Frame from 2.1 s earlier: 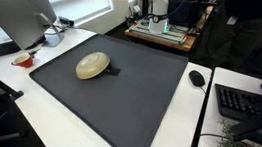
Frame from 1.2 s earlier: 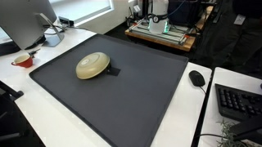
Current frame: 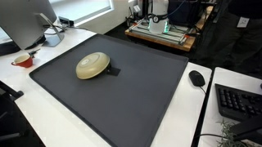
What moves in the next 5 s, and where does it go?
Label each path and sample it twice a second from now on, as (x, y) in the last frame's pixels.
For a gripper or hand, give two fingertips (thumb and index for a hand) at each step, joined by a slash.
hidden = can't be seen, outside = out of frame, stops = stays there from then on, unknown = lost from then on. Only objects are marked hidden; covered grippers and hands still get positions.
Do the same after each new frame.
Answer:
gripper: outside (118, 7)/(132, 12) (107, 19)/(119, 30) (110, 31)/(122, 43) (110, 34)/(121, 47) (106, 39)/(115, 54) (106, 51)/(114, 65) (104, 56)/(111, 70) (100, 55)/(105, 70) (99, 55)/(104, 69) (97, 57)/(100, 68)

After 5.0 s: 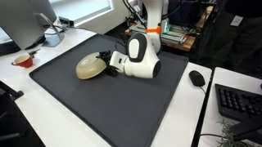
beige bowl: (93, 66) (92, 64) (88, 60) (85, 52) (86, 42) (91, 44) (88, 48) (87, 49) stops
gripper: (97, 57)/(100, 68) (98, 56)/(99, 61) (93, 49)/(93, 51) (86, 39)/(87, 40) (88, 23)/(88, 25) (91, 26)/(91, 28) (88, 33)/(89, 34) (91, 35)/(92, 36) stops

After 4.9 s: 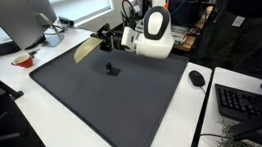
beige bowl: (88, 49) (89, 53) (89, 62) (94, 64) (94, 65) (92, 64) (90, 64) (91, 65) (91, 66) stops
human hand: outside outside outside outside outside outside (243, 3)/(235, 8) (245, 2)/(237, 5) (246, 0)/(240, 2) stops
gripper: (91, 35)/(92, 36) (93, 40)/(93, 41) (92, 51)/(93, 52) (96, 56)/(96, 56) (95, 56)/(95, 57) (95, 56)/(95, 57) (92, 56)/(92, 57) (92, 56)/(92, 57) (94, 57)/(95, 62) (97, 56)/(100, 67) (93, 55)/(96, 64)

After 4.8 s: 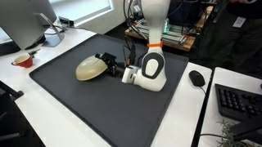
human hand: (247, 0)/(241, 2) (248, 1)/(242, 4) (248, 2)/(243, 7) (249, 2)/(243, 8) outside outside outside outside outside outside outside
gripper: (96, 55)/(98, 67) (91, 55)/(93, 62) (92, 53)/(95, 64) (93, 58)/(97, 69) (94, 62)/(99, 72) (94, 58)/(99, 69) (91, 55)/(97, 66) (87, 58)/(95, 68) (89, 61)/(97, 70) (95, 64)/(103, 73) (108, 69)/(116, 76)

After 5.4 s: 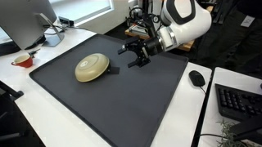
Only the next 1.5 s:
gripper: (119, 54)/(128, 66) (119, 55)/(128, 67) (132, 22)/(143, 41) outside/(153, 7)

